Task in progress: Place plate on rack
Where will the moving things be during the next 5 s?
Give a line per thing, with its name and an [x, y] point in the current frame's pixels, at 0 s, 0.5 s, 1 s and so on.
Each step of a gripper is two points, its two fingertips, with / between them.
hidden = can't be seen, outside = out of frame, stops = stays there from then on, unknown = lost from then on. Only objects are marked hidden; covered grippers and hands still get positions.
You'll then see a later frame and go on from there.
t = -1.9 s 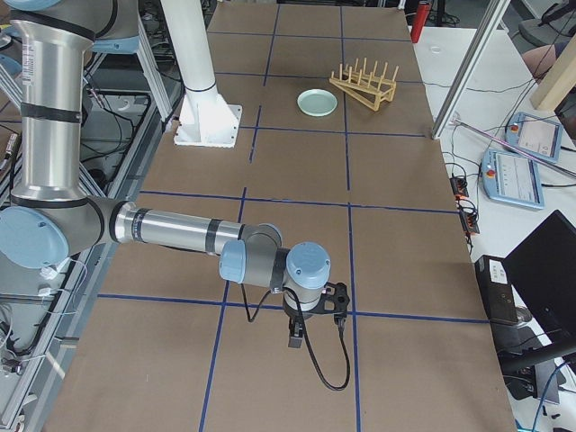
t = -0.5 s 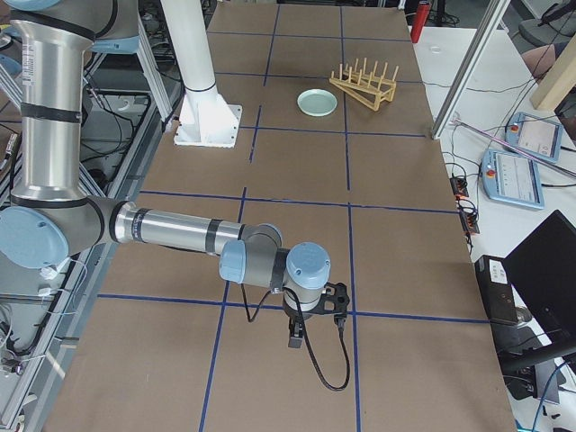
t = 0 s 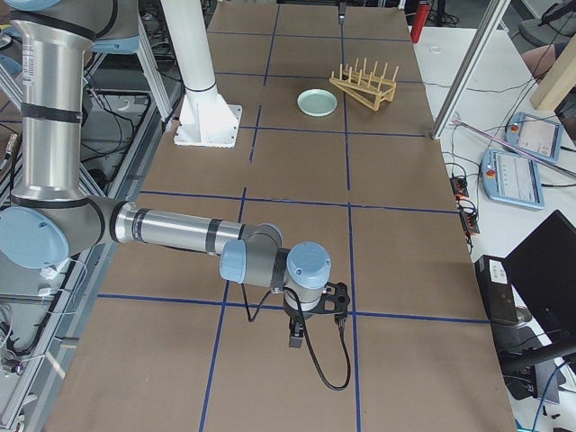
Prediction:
pale green plate: [317, 103] [317, 103] [317, 103] [317, 103] [317, 103] [317, 103] [318, 102] [335, 89] [355, 67] [372, 53] [387, 46]
robot's left gripper: [338, 23]/[339, 29] [322, 64]/[326, 71] [310, 100]/[312, 112] [314, 108]/[314, 119] [318, 111]/[318, 122] [317, 114]/[317, 122] [316, 118]/[316, 120] [332, 105]/[332, 105] [364, 62]/[365, 61] [386, 34]/[386, 33] [396, 30]/[396, 29]

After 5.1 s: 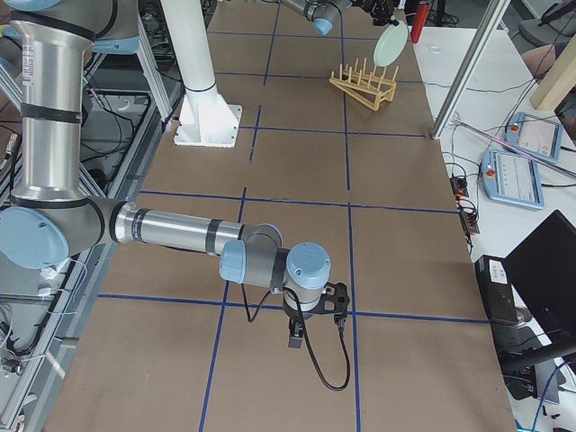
pale green plate: [391, 44] [391, 46] [390, 51] [386, 57] [384, 63] [383, 66] stops
robot's left gripper: [396, 31]/[396, 30] [396, 33]/[396, 32] [394, 38]/[395, 37] [390, 47]/[391, 46] [388, 53]/[389, 53] [387, 57]/[387, 56] [384, 57]/[391, 48] [379, 40]/[385, 33] [356, 15]/[356, 19] outside outside

